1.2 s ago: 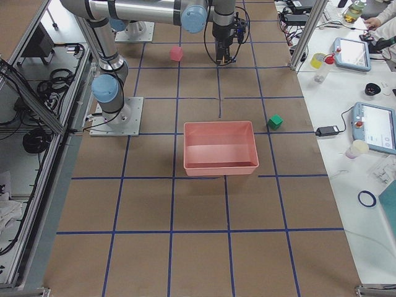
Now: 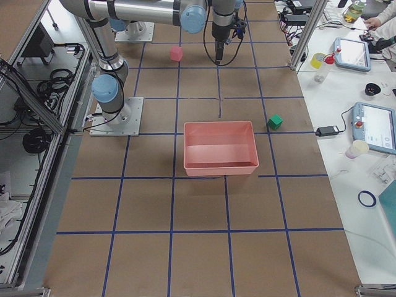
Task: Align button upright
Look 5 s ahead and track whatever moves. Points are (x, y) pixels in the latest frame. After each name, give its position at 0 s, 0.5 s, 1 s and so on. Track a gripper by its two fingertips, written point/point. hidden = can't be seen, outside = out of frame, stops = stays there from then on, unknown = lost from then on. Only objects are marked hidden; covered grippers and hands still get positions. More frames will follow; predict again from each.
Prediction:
robot's left gripper: (227, 31)/(224, 35) (225, 21)/(220, 24) (224, 20)/(219, 22) (226, 14)/(220, 15) (231, 14)/(225, 13) (232, 17)/(227, 17) (231, 21)/(225, 20) (231, 22)/(225, 22) (231, 22)/(225, 22) (231, 22)/(225, 22) (230, 28)/(224, 28)

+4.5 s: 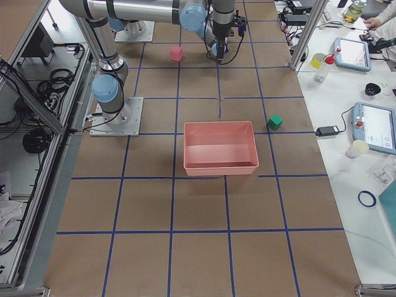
robot's left gripper: (231, 22)/(225, 22) (230, 29)/(224, 28) (226, 37)/(221, 37) (226, 39)/(221, 38) (227, 39)/(220, 39) (232, 36)/(219, 36) (235, 18)/(221, 20) outside/(226, 5) outside outside outside

